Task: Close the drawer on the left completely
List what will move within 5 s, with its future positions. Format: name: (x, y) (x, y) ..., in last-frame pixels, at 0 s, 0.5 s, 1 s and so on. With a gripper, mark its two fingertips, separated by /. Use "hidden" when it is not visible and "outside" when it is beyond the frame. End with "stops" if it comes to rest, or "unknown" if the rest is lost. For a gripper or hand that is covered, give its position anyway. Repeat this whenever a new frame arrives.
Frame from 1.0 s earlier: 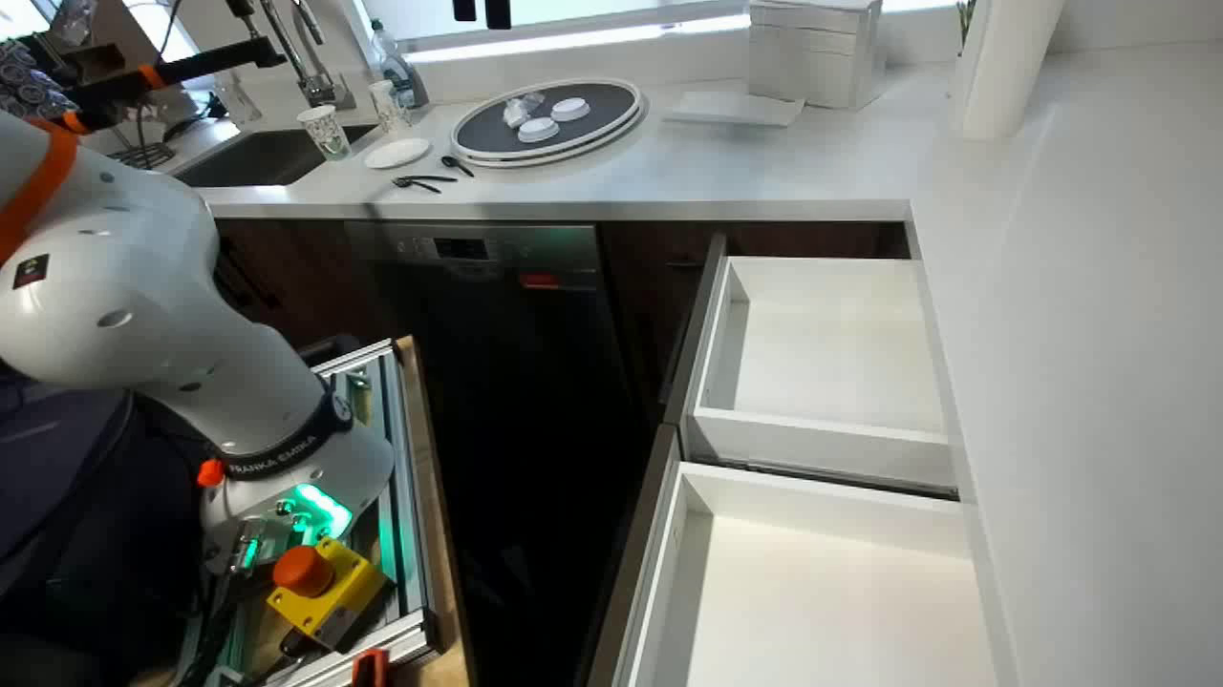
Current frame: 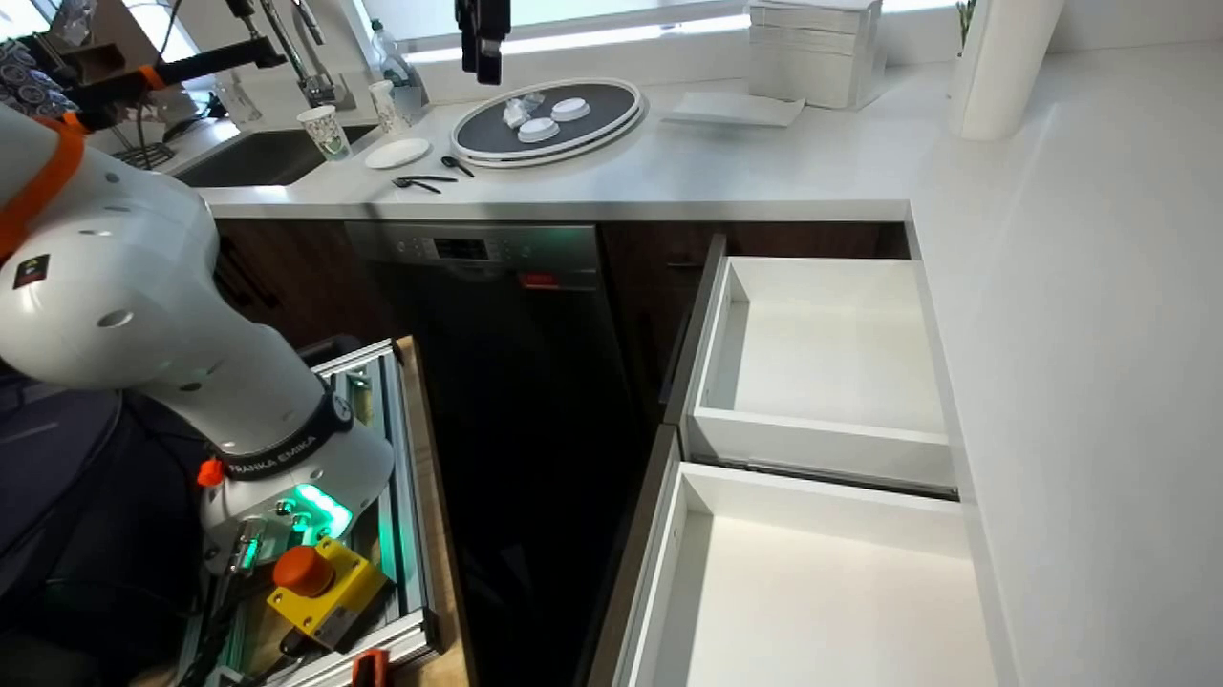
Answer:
white drawer with dark front: (812, 361) (812, 361) (812, 361) (812, 361) (812, 361) (812, 361) (814, 361) (830, 361) (846, 362) (869, 363) (909, 365)
gripper: (490, 85)/(475, 75) (531, 206)/(533, 180) (549, 230)/(552, 201) (566, 242)/(570, 213) (607, 294)/(618, 271) (658, 317)/(661, 311) (693, 318)/(693, 317) (707, 325)/(707, 325) (710, 324)/(711, 324) (750, 322)/(750, 321) (782, 328)/(782, 327)

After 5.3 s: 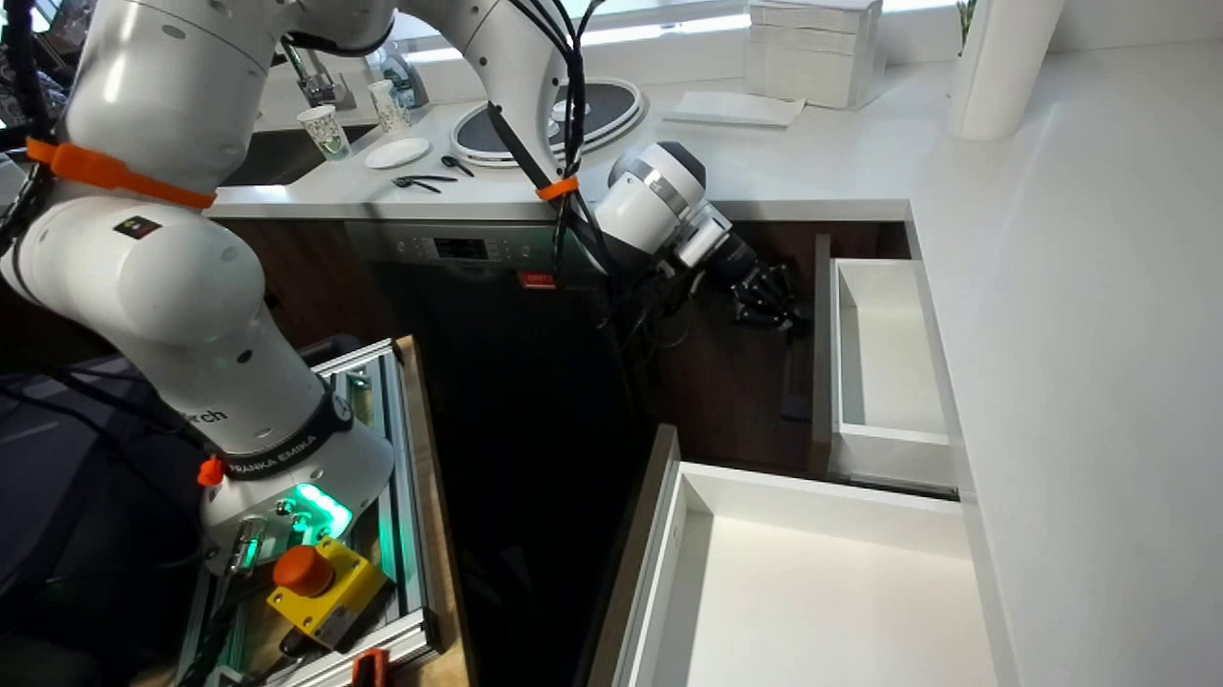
white drawer with dark front: (931, 366) (966, 368) (978, 368) (1004, 369) (1029, 370) (1047, 372) stops
gripper: (804, 333)/(804, 333) (839, 337)/(839, 337) (850, 330)/(851, 330) (878, 340)/(879, 339) (901, 355)/(901, 355) (917, 370)/(917, 370) (917, 368)/(918, 368) (922, 350)/(923, 349) (903, 281)/(904, 281) (826, 280)/(825, 260) (777, 283)/(754, 247)

